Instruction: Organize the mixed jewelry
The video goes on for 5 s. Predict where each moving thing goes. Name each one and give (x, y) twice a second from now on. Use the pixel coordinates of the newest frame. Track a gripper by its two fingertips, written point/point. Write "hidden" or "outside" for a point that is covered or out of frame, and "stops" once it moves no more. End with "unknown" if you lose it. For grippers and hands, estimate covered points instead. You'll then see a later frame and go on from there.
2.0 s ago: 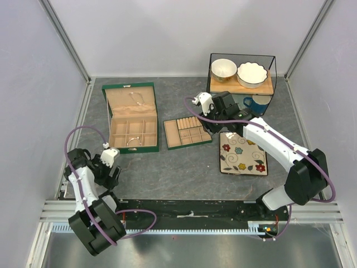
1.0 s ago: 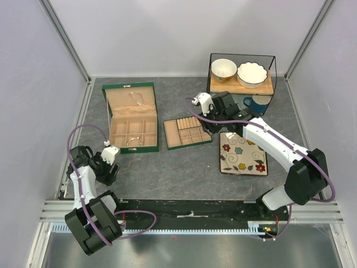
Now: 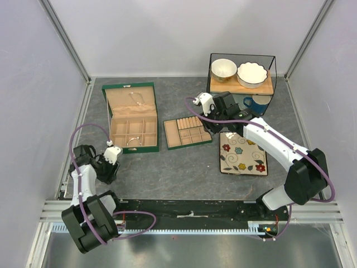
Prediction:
robot's left gripper: (108, 173)/(115, 178) (112, 176)/(113, 177) (113, 172)/(114, 172) (128, 153)/(129, 154) (160, 140)/(161, 141) (178, 134)/(178, 135) (189, 137)/(190, 138) (188, 138)/(189, 139) (186, 140)/(187, 141) stops
robot's right gripper: (205, 130)/(209, 125) (206, 129)/(210, 125) (206, 129)/(210, 125) (212, 122)/(217, 118) (224, 115)/(229, 112) (224, 114)/(229, 111) (227, 114)/(232, 112) stops

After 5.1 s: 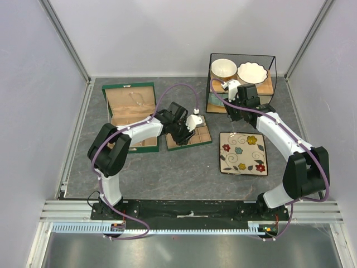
tan compartment tray with green rim: (187, 133) (187, 133) (187, 133) (187, 133) (187, 133) (187, 133) (188, 135) (190, 128) (190, 117) (191, 114) (191, 113)
robot's left gripper: (185, 138)/(187, 144) (184, 127)/(187, 134) (156, 117)/(162, 123) (123, 119)/(133, 124) (105, 122)/(116, 125) (109, 125)/(119, 128) (138, 124)/(146, 129) (147, 115)/(156, 118) (156, 111)/(166, 113) (156, 114)/(166, 116) (161, 112)/(169, 113)
robot's right gripper: (228, 115)/(233, 113) (226, 118)/(232, 115) (213, 124)/(220, 120) (207, 129)/(213, 126) (204, 129)/(209, 127) (207, 128)/(207, 128) (209, 128)/(209, 128) (212, 120)/(212, 120) (212, 111)/(212, 111) (214, 109)/(214, 109) (214, 108)/(214, 108)

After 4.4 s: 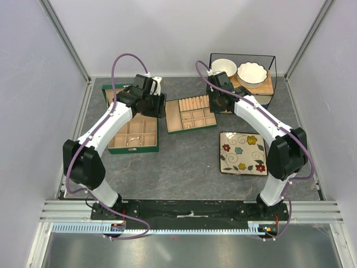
tan compartment tray with green rim: (191, 114) (191, 113) (190, 112) (190, 112) (186, 115) (182, 119) (180, 122) (170, 122) (148, 125) (136, 128) (132, 128)
robot's left gripper: (156, 114)/(166, 116) (159, 112)/(169, 113) (166, 113)/(168, 113) (165, 113)/(167, 113) (164, 112)/(165, 112) (162, 111)/(162, 111) (162, 114)/(162, 114) (148, 114)/(148, 114) (124, 125)/(124, 125) (111, 127)/(111, 127) (111, 129)/(111, 129)
robot's right gripper: (213, 109)/(213, 109) (214, 108)/(214, 108) (214, 107)/(214, 107) (214, 110)/(214, 110) (212, 118)/(212, 118) (206, 118)/(209, 119) (203, 117)/(208, 117) (210, 106)/(217, 106) stops

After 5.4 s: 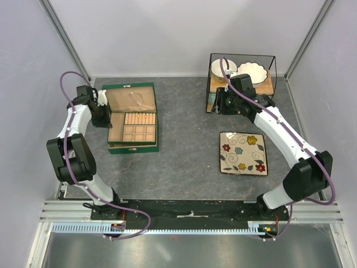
robot's left gripper: (111, 126)/(111, 126) (111, 127)/(111, 127) (112, 126)/(112, 126) (112, 127)/(112, 127) (111, 128)/(111, 128) (112, 128)/(112, 128) (112, 129)/(112, 129) (112, 131)/(112, 131) (112, 130)/(112, 130) (111, 129)/(116, 129) (105, 118)/(113, 119)

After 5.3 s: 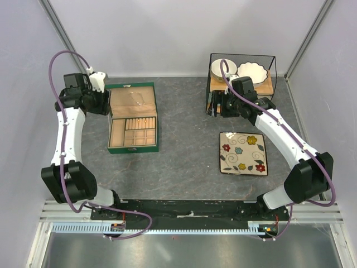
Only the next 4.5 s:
green jewelry box with hinged lid: (132, 118) (132, 118) (132, 118) (132, 123) (133, 131) stops
robot's left gripper: (99, 106)/(111, 109) (105, 81)/(117, 91) (117, 82)/(125, 94) (115, 90)/(122, 103) (115, 124)/(122, 137) (118, 133)/(125, 145) (126, 129)/(135, 141) (124, 126)/(135, 137) (116, 89)/(135, 98) (114, 74)/(135, 80)
robot's right gripper: (207, 113)/(221, 112) (206, 113)/(221, 112) (206, 115)/(221, 114) (206, 115)/(222, 114) (207, 114)/(223, 113) (207, 114)/(223, 113) (208, 114)/(224, 113) (209, 115)/(225, 114) (224, 95)/(243, 91) (251, 71)/(277, 69)

